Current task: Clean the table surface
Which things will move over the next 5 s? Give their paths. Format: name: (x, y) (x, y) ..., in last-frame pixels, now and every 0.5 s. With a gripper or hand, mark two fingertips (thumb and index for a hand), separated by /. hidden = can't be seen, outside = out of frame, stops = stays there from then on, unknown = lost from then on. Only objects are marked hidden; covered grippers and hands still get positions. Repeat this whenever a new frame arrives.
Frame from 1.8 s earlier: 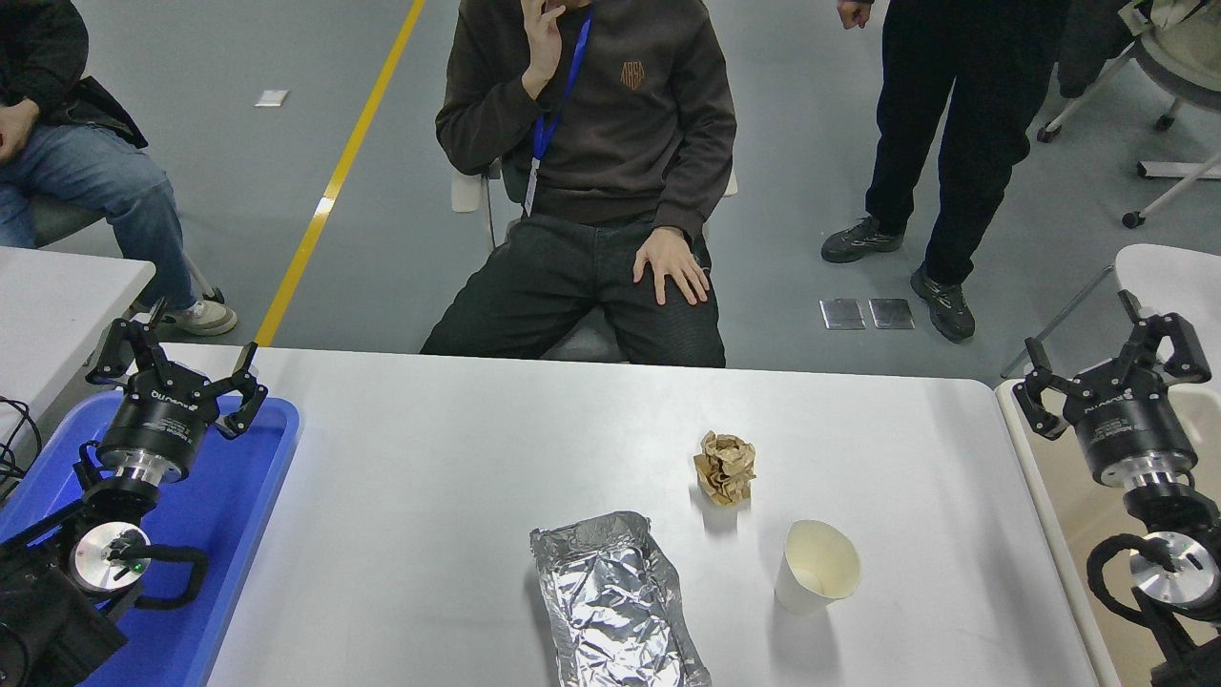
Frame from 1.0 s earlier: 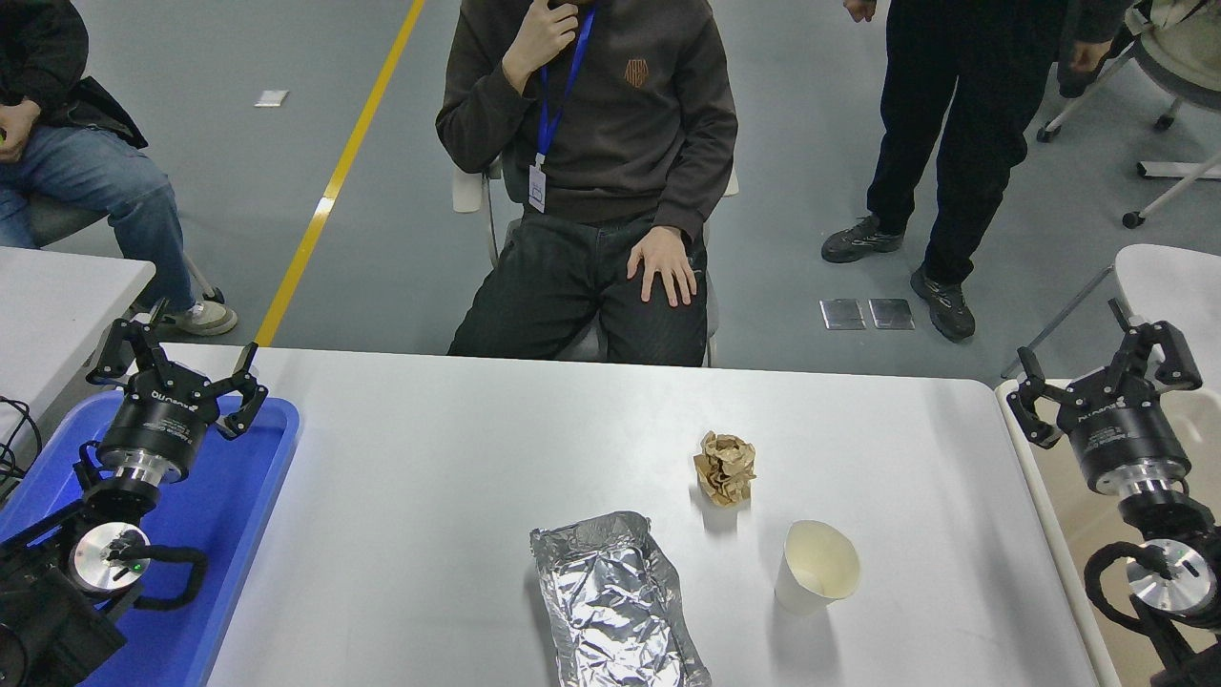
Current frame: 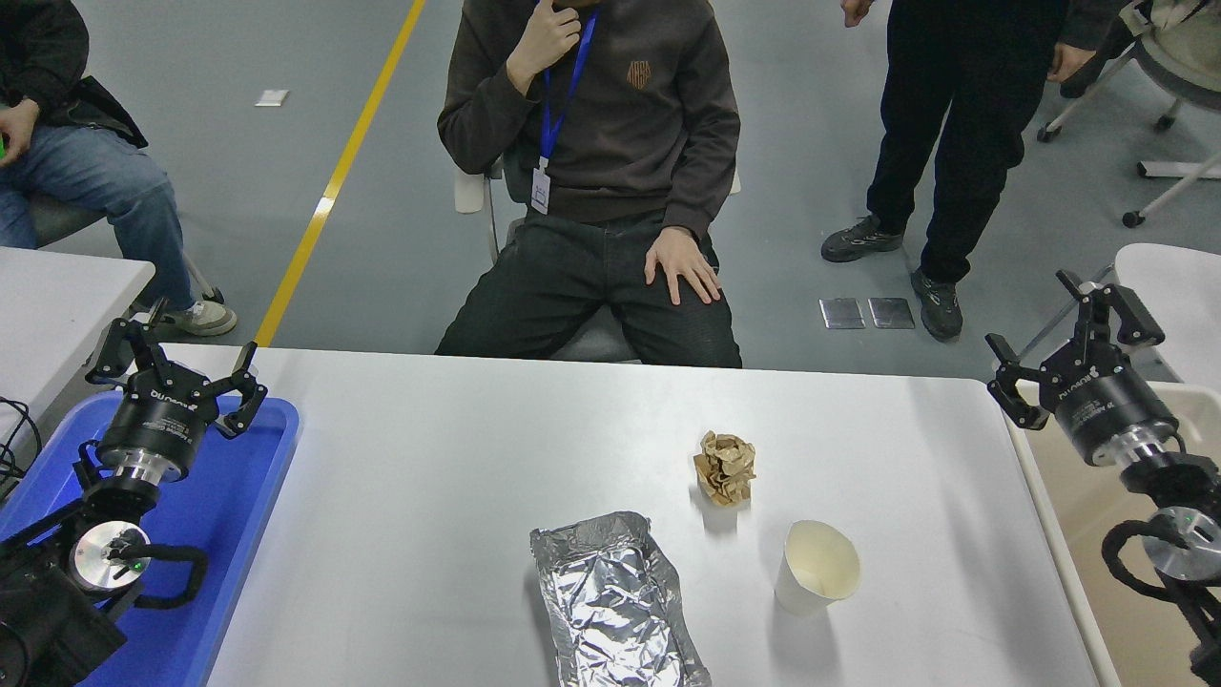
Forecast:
right gripper: (992, 338)/(1063, 273) (969, 319)/(1025, 246) (910, 367)/(924, 287) (845, 441)/(812, 394) (804, 471)/(785, 449) (794, 512)/(784, 505) (815, 545)/(807, 539) (807, 552)/(799, 546) (810, 559)/(803, 553) (842, 566)/(834, 551) (857, 552)/(850, 538)
human hand on the left: (568, 15)/(578, 13) (568, 17)/(554, 0) stops

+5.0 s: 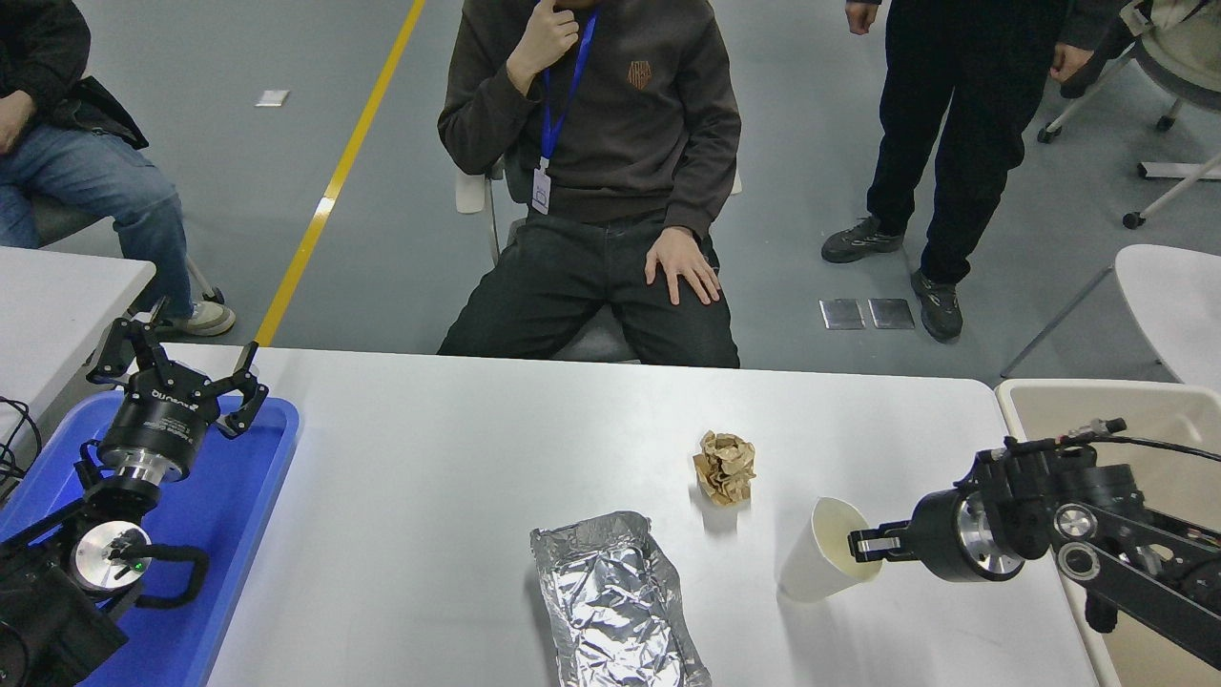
white paper cup: (830, 552) (858, 473) (910, 408) (994, 377) (1081, 347) (1172, 339) (1210, 387) hidden (1211, 503) (1210, 531) (1208, 566)
right gripper: (857, 553)/(849, 540) (893, 473)/(881, 466) (946, 408)/(937, 402) (1033, 378)/(1022, 372) (1124, 351)/(1113, 345) (1208, 338)/(1198, 332) outside outside outside outside outside

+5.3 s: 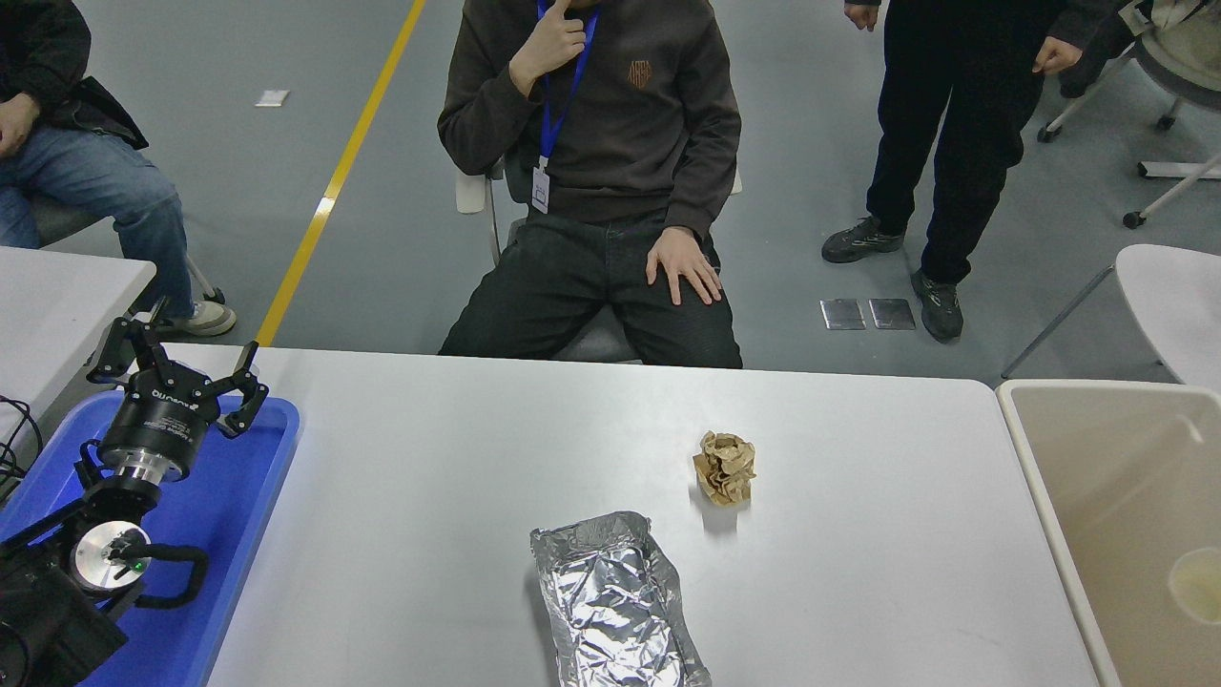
right gripper: outside outside outside outside outside (1112, 365)/(1203, 308) (1040, 351)/(1137, 305) (1013, 348)/(1103, 298) (938, 358)/(1004, 295) (832, 387)/(862, 309) (719, 479)/(715, 419)
human hand on the left: (574, 23)/(568, 0) (574, 23)/(567, 0) (568, 42)/(584, 49) (550, 308)/(532, 340) (527, 298)/(509, 316) (494, 321)/(466, 350) (519, 332)/(485, 355) stops
human hand on the right: (649, 282)/(675, 303) (649, 282)/(675, 303) (644, 298)/(669, 327) (622, 325)/(637, 360) (591, 340)/(599, 357) (579, 340)/(587, 357) (593, 340)/(601, 355) stops

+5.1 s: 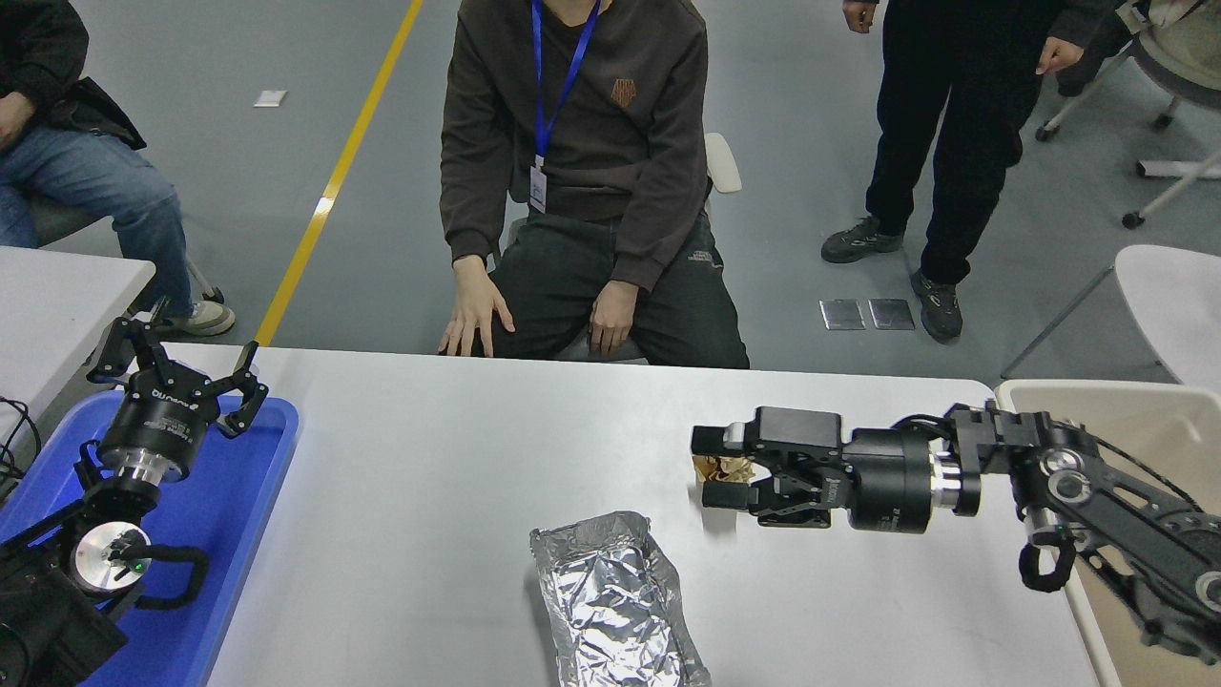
aluminum foil tray: (616, 609) (616, 609) (616, 609) (616, 609) (616, 609) (615, 609) (605, 609) (607, 587) (641, 534) (684, 473) (762, 426)
right gripper: (702, 494)/(693, 439) (627, 542)/(613, 530) (637, 571)/(630, 563) (638, 590)/(630, 582) (642, 601)/(634, 593) (647, 613)/(641, 602) (657, 621)/(653, 605) (662, 592)/(658, 575) (700, 544)/(693, 531) (747, 491)/(738, 483) (828, 445)/(819, 438)

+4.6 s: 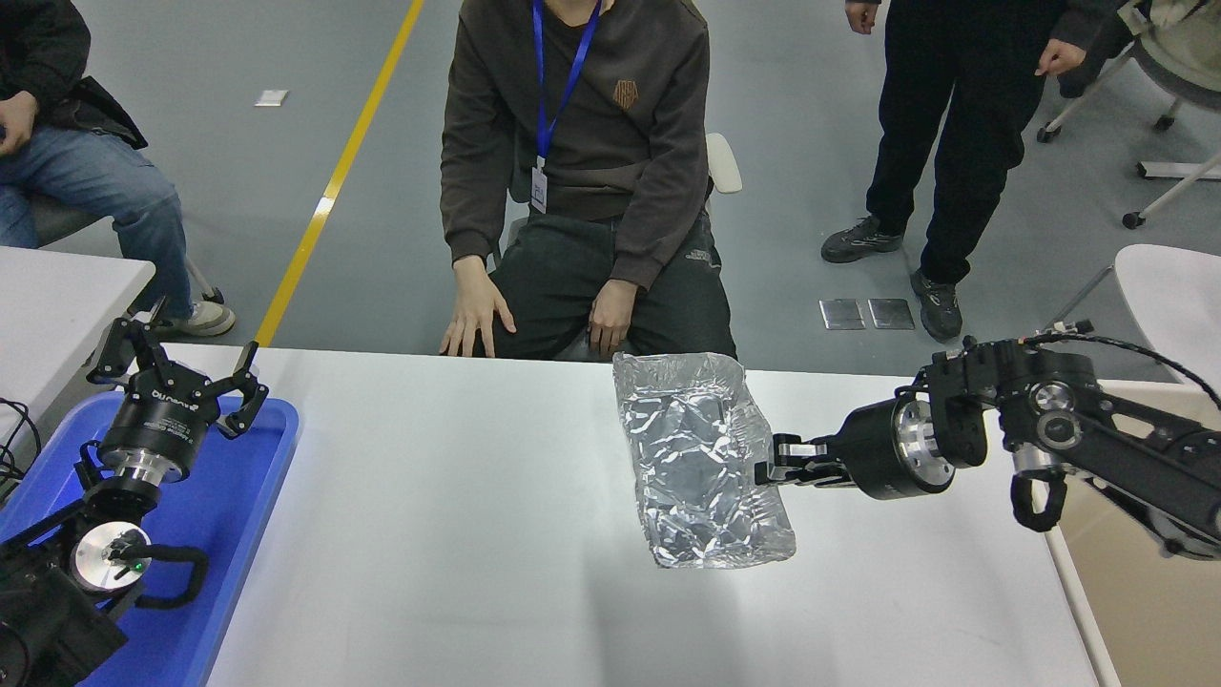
aluminum foil tray: (700, 460) (786, 413) (888, 369) (1052, 357) (1169, 379) (1204, 437) (1213, 497) (1208, 538) (1195, 547) (1180, 532) (1119, 575)
right gripper: (763, 477)/(756, 469) (852, 433)/(843, 426) (956, 392)/(946, 386) (1118, 395)/(1109, 388) outside outside outside outside outside outside (1210, 527)/(1219, 520)

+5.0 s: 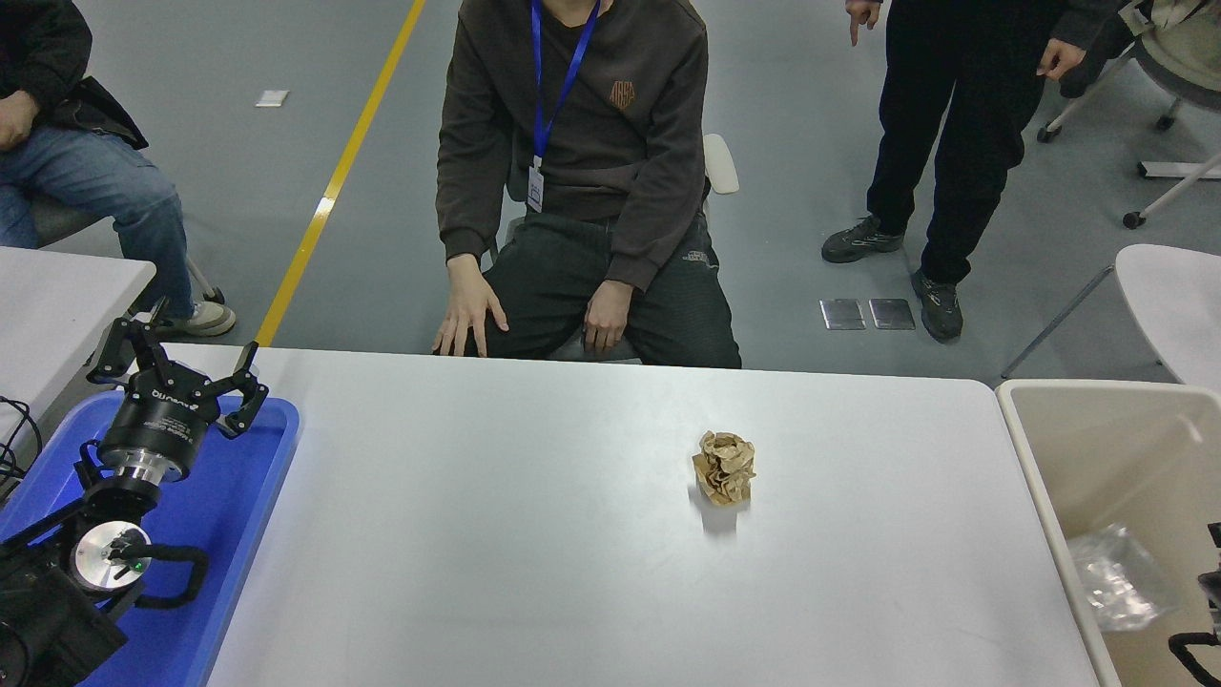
right gripper: (1210, 527)/(1219, 519) (1211, 487)/(1219, 479) (1161, 445)/(1204, 404) (1099, 406)/(1170, 336) (984, 394)/(1044, 319) (878, 422)/(916, 346) (862, 396)/(907, 329) (939, 360)/(1011, 310) (912, 350)/(980, 295) (844, 372)/(858, 303) (779, 394)/(772, 350)

